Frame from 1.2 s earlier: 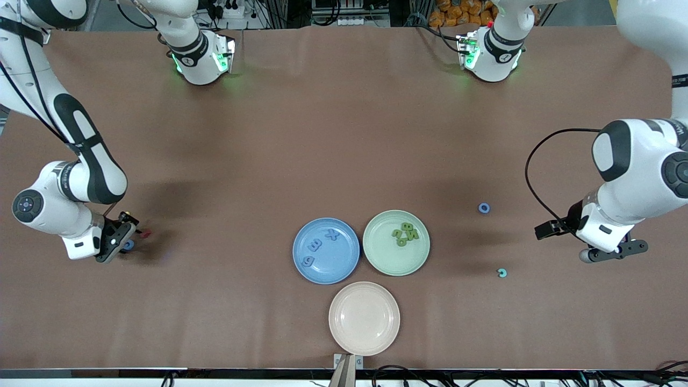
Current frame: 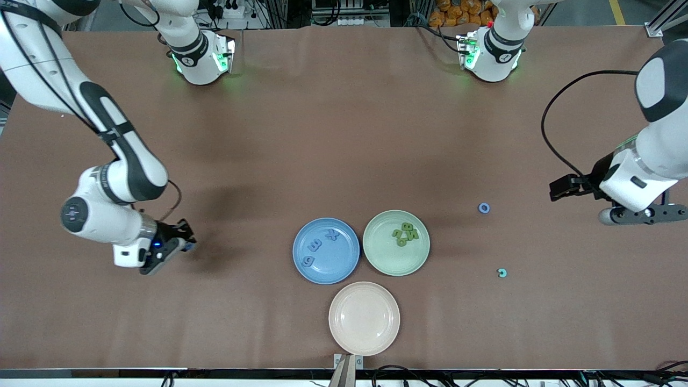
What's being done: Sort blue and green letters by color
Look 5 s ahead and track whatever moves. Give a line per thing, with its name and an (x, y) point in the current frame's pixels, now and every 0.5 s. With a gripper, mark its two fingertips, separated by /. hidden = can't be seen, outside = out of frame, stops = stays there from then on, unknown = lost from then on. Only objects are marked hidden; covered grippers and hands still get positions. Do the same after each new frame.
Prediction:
small blue letter: (188, 246) hidden (308, 244) (311, 247) (316, 251) stops
robot's left gripper: (553, 198)/(592, 196) (580, 175)/(624, 175) (585, 160)/(630, 159) (580, 160)/(626, 160) (580, 164)/(626, 165) (580, 168)/(626, 169) (580, 171)/(626, 171) stops
robot's right gripper: (185, 248)/(193, 241) (257, 239)/(267, 235) (306, 233)/(317, 233) (312, 241)/(324, 242) (298, 242)/(324, 245) (265, 238)/(294, 237) (222, 225)/(253, 221) (188, 198)/(222, 192) (156, 176)/(193, 169) (103, 154)/(144, 146) (51, 133)/(98, 126)

